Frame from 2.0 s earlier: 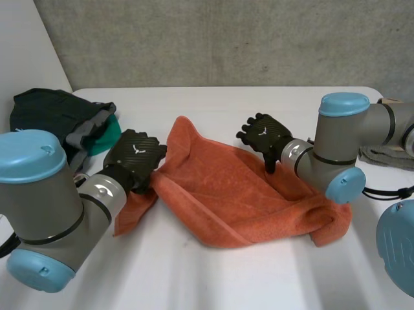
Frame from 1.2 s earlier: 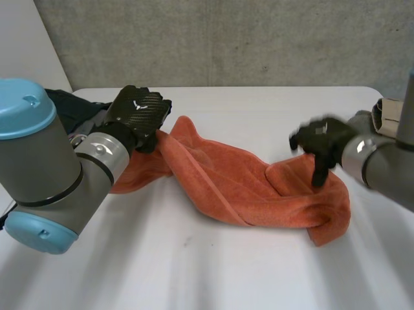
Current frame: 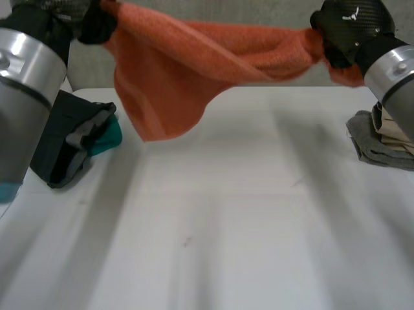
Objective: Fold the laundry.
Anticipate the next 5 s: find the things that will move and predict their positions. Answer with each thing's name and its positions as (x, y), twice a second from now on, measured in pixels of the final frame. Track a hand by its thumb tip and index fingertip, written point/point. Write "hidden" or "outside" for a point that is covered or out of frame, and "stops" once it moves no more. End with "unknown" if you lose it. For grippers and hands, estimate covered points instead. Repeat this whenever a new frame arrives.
orange towel: (212, 63) (237, 162) (241, 176) (238, 166) (227, 116) (226, 135) (226, 153) (226, 156) (227, 156) (221, 154) (247, 133)
left robot hand: (109, 31)/(114, 9) (149, 140)/(159, 118) (164, 154)/(173, 134) (160, 143)/(169, 122) (148, 72)/(158, 53) (150, 130)/(158, 111) (148, 179)/(155, 161) (148, 180)/(155, 164) (146, 173)/(153, 157) (139, 169)/(145, 153) outside
right robot hand: (332, 63)/(316, 31) (326, 137)/(307, 106) (299, 160)/(284, 123) (263, 183)/(252, 157) (280, 103)/(270, 79) (280, 143)/(268, 124) (277, 174)/(265, 157) (279, 179)/(268, 159) (308, 184)/(299, 166) (291, 168)/(282, 148) outside

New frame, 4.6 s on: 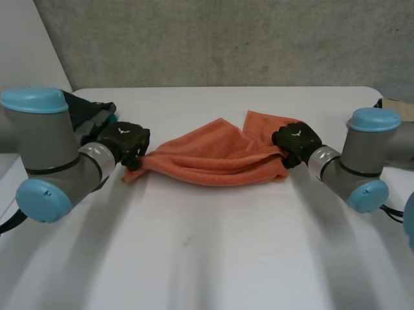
orange towel: (220, 153) (254, 128) (288, 102) (312, 115) (283, 92) (263, 94) (264, 100) (267, 103) (249, 113) (210, 129) (223, 95)
left robot hand: (137, 168)/(144, 152) outside outside (131, 127)/(145, 70) (205, 169)/(217, 122) (237, 199)/(246, 159) (235, 216)/(244, 173) (225, 224)/(234, 181) (195, 168)/(198, 142) (86, 98)/(92, 74) (103, 68)/(110, 47)
right robot hand: (285, 164)/(276, 143) outside outside (344, 61)/(331, 39) outside outside outside outside outside (366, 115)/(346, 93) (345, 87)/(330, 64)

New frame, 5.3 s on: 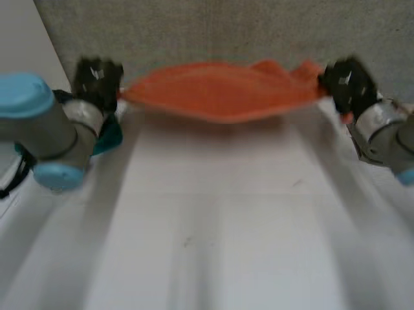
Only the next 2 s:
orange towel: (223, 90) (230, 143) (230, 149) (231, 155) (232, 160)
left robot hand: (113, 108)/(120, 89) (117, 162)/(126, 143) (110, 175)/(120, 157) (104, 189)/(115, 170) (98, 200)/(110, 181)
right robot hand: (339, 108)/(322, 85) (331, 171)/(322, 143) (341, 179)/(329, 154) (352, 187)/(336, 166) (361, 193)/(342, 176)

